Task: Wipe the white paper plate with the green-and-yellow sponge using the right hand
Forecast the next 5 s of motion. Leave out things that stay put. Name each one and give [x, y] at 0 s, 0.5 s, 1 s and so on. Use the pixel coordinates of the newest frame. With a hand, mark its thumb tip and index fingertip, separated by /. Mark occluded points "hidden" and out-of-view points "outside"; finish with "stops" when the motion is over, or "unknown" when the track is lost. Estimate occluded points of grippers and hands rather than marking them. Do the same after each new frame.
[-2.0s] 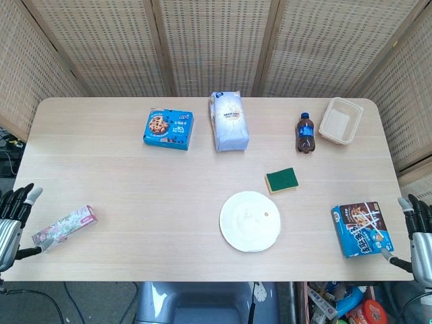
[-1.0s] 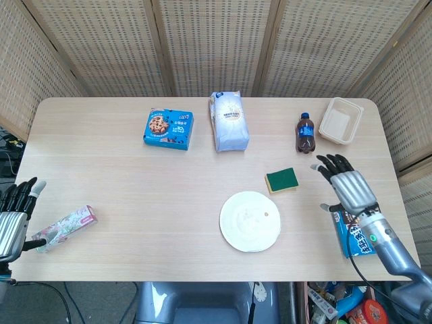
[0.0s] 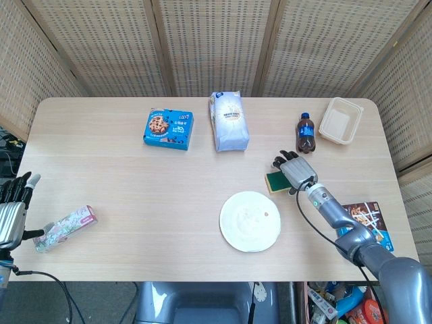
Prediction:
green-and-yellow sponge: [281, 180] [282, 182] [280, 181] [273, 173] [238, 206] [240, 209] [249, 212] [253, 215] [256, 219] [259, 222] [256, 212]
left robot hand: [53, 223]/[39, 176] [52, 223]/[38, 176] [51, 223]/[36, 176] [53, 225]/[38, 176] [54, 227]/[41, 178] [55, 227]/[43, 179] [57, 228]/[45, 180] [57, 228]/[45, 180] [58, 229]/[47, 180] stops
right robot hand: [286, 193]/[272, 166] [286, 195]/[269, 173] [279, 192]/[268, 173] [273, 184]/[261, 165] [240, 217]/[226, 197] [240, 220]/[232, 199] [247, 222]/[241, 202] [250, 225]/[245, 205] [254, 228]/[249, 209] [256, 230]/[251, 211] [254, 222]/[250, 202]

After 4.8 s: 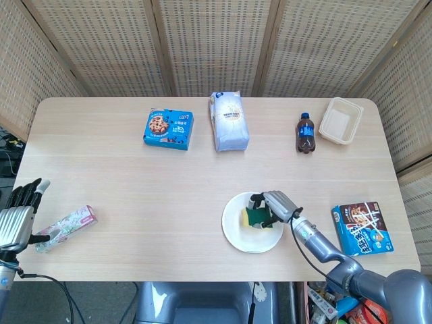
green-and-yellow sponge: [257, 217] [255, 205] [260, 212] [262, 217] [262, 218] [263, 219] [256, 205] [253, 209] [256, 215] [257, 213] [264, 194]
right robot hand: [254, 226]/[250, 207] [254, 215]/[251, 195] [258, 221]/[255, 202] [259, 225]/[257, 207] [259, 226]/[257, 209] [258, 226]/[256, 209] [252, 214]/[251, 195] [249, 217]/[248, 199] [251, 222]/[250, 205] [252, 220]/[251, 203] [259, 201]/[258, 184]

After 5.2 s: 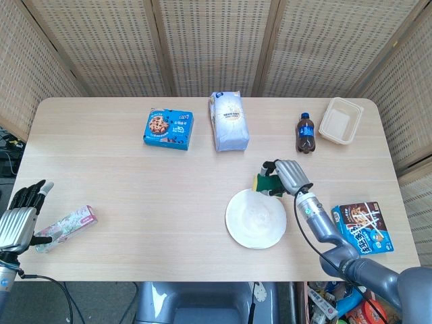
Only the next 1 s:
green-and-yellow sponge: [268, 184] [283, 182] [283, 182]
right robot hand: [263, 192]/[262, 175] [280, 191]/[274, 172] [275, 196]/[269, 153]

